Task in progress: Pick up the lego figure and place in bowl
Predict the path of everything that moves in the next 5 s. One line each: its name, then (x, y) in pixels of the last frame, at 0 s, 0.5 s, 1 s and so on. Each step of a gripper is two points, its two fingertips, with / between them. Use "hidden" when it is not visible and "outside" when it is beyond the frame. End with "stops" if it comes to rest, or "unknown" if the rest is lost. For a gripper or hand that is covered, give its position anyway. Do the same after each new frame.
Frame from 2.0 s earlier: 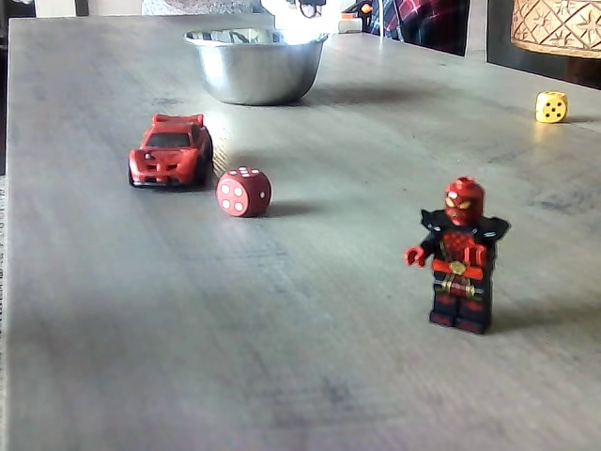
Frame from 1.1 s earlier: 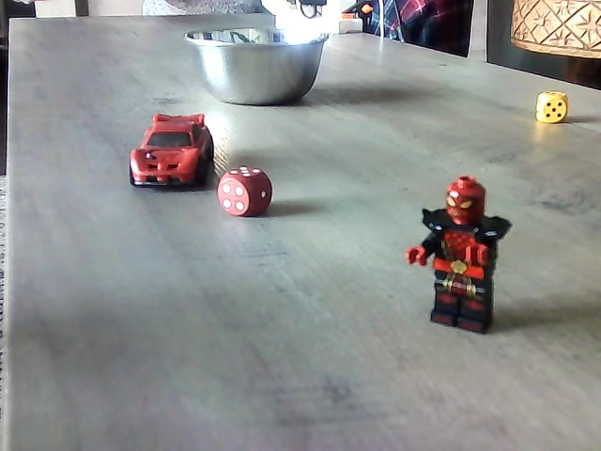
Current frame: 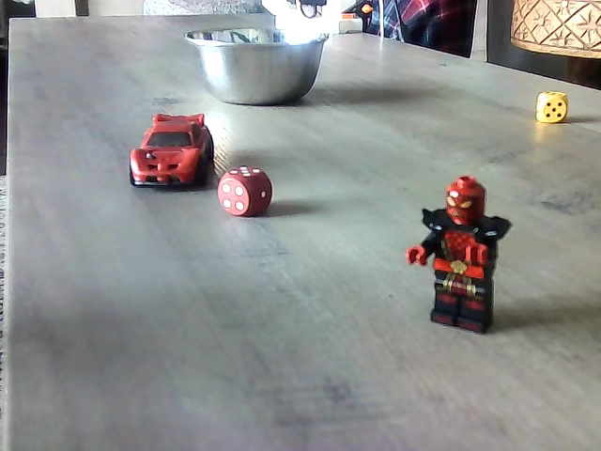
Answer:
robot gripper: outside outside (336, 21)/(349, 25) (338, 39)/(364, 50) (342, 70)/(388, 91) (346, 101)/(413, 131) (349, 115)/(444, 155) (359, 126)/(484, 174) (402, 169)/(539, 222) (424, 204)/(565, 262) (407, 230)/(542, 292)

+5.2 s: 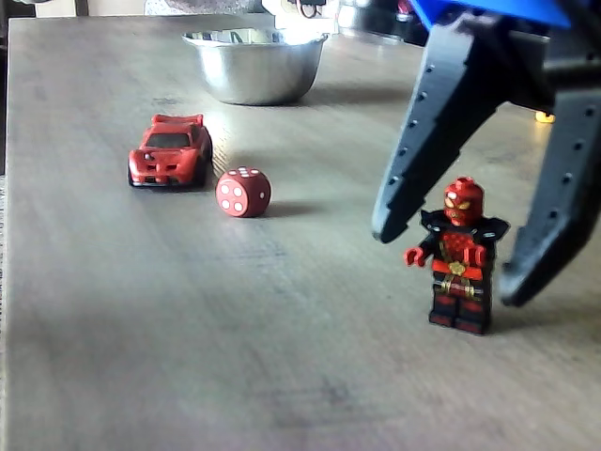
robot gripper: (381, 237)/(510, 301) (376, 238)/(505, 302) (368, 245)/(501, 311) (359, 254)/(497, 325) (359, 264)/(499, 338) (370, 274)/(509, 347) (377, 280)/(507, 350) (377, 280)/(487, 343) (377, 280)/(465, 335) (377, 280)/(458, 331) (377, 280)/(457, 331)

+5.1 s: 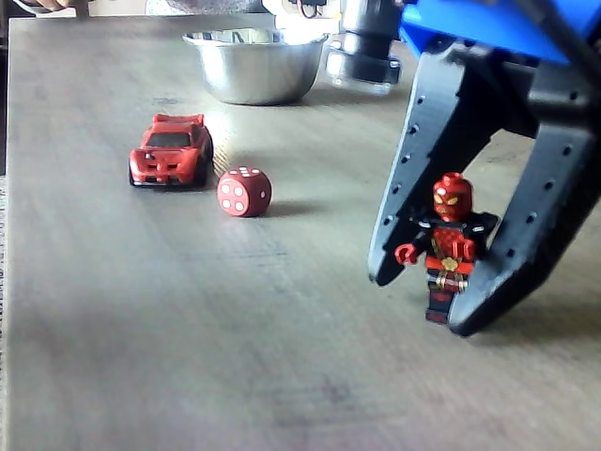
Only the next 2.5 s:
red and black lego figure: (451, 250) (431, 250) (411, 250) (391, 250) (287, 110) hidden
robot gripper: (377, 280)/(457, 331) (376, 279)/(442, 320) (375, 279)/(427, 309) (374, 278)/(412, 298) (277, 145)/(304, 159) (223, 37)/(236, 44)

